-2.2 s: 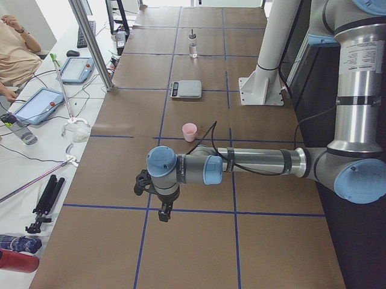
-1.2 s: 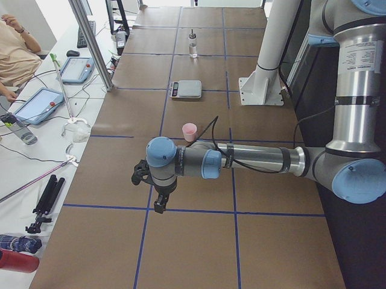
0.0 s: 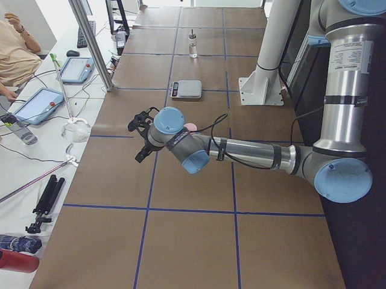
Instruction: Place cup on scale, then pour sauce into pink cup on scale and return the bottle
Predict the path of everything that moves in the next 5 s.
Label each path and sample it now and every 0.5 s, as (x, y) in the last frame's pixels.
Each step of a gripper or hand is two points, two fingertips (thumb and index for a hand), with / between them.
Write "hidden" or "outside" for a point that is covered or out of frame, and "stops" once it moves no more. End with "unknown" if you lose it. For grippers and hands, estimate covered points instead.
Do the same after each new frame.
pink cup: (189, 132) (189, 132) (189, 132) (189, 132) (189, 132) (188, 122) (186, 102) (186, 79) stops
left gripper: (137, 161)/(141, 158) (156, 150)/(160, 147) (176, 140)/(179, 136) (183, 137)/(186, 133) (188, 137)/(189, 132) (188, 126)/(189, 121) (186, 106)/(187, 102) (186, 81)/(186, 78) (185, 81)/(185, 78) (183, 83)/(184, 79) (180, 87)/(181, 82)

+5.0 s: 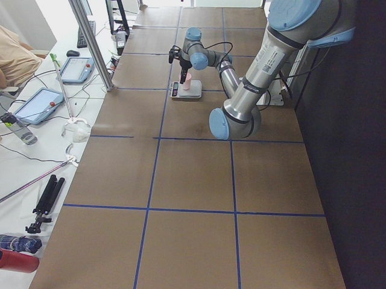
left gripper: (182, 84)/(183, 79) (168, 114)/(169, 109) (154, 145)/(156, 139) (144, 170)/(146, 164) (146, 180)/(148, 174) (147, 184)/(149, 178) stops
right gripper: outside outside outside (196, 37)/(193, 34) (199, 45)/(197, 39) (199, 47)/(197, 40) (197, 46)/(194, 39) (194, 46)/(191, 38) (192, 48)/(190, 39) stops

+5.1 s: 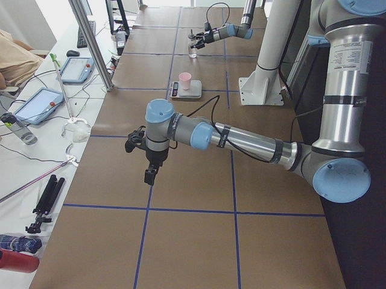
clear glass sauce bottle: (192, 45) (191, 43) (190, 41) (189, 40) (188, 41) (186, 42) (185, 45) (184, 49) (182, 52) (181, 54) (181, 55)
left gripper: (148, 185)/(151, 179) (153, 188)/(155, 182) (158, 191)/(160, 186) (164, 197)/(165, 192) (170, 206)/(172, 201) (176, 215)/(177, 209) (177, 216)/(178, 209) (178, 217)/(179, 211) (180, 218)/(181, 212) stops
right gripper: (191, 47)/(189, 39) (189, 45)/(188, 37) (188, 42)/(187, 35) (187, 41)/(186, 34) (186, 42)/(185, 35) (184, 44)/(184, 36) (183, 49)/(183, 40) (182, 53)/(182, 44) (181, 57)/(181, 48) (180, 60)/(179, 50) (180, 60)/(179, 51)
hand on the right: outside outside outside outside outside (48, 33)/(50, 31) (9, 36)/(4, 32) (7, 37)/(2, 34) stops

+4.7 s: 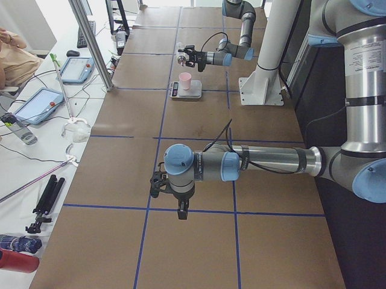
hand on the left: (7, 37)/(10, 34) (7, 37)/(10, 35) (7, 37)/(10, 35) (6, 37)/(9, 35) (6, 37)/(9, 34) (5, 36)/(8, 34) (4, 35)/(7, 32) (3, 34)/(6, 31) (5, 32)/(7, 28) (9, 28)/(10, 24) (9, 27)/(10, 23)
hand on the right: (7, 39)/(2, 34) (7, 39)/(2, 35) (7, 39)/(2, 35) (7, 39)/(2, 35) (6, 39)/(1, 34) (6, 38)/(1, 34) (6, 38)/(2, 34) (7, 38)/(2, 33) (7, 34)/(3, 29) (9, 27)/(5, 23) (9, 25)/(5, 21)

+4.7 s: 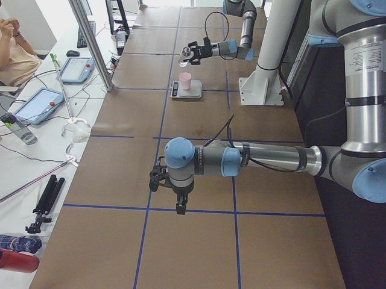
clear glass sauce bottle: (185, 57) (186, 51) (187, 46) (187, 43) (189, 44) stops
right gripper: (183, 60)/(183, 52) (184, 52)/(183, 44) (185, 46)/(184, 38) (185, 43)/(185, 36) (186, 44)/(186, 37) (187, 45)/(186, 37) stops

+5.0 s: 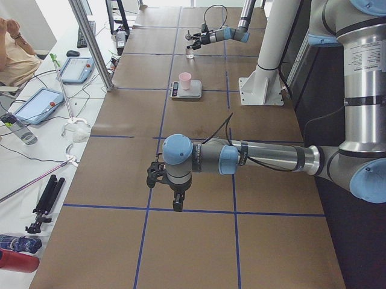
right gripper: (187, 48)/(186, 38) (190, 47)/(189, 38) (192, 46)/(191, 38) (195, 46)/(194, 37) (195, 43)/(194, 34) (196, 40)/(195, 30) (191, 34)/(190, 23) (181, 25)/(180, 13) (171, 17)/(171, 3) (172, 14)/(170, 2) (173, 11)/(170, 2)
hand on the right: (8, 26)/(6, 21) (9, 25)/(7, 20) (9, 25)/(7, 19) (10, 24)/(8, 18) (25, 35)/(25, 31) (40, 47)/(42, 44) (48, 53)/(51, 51) stops

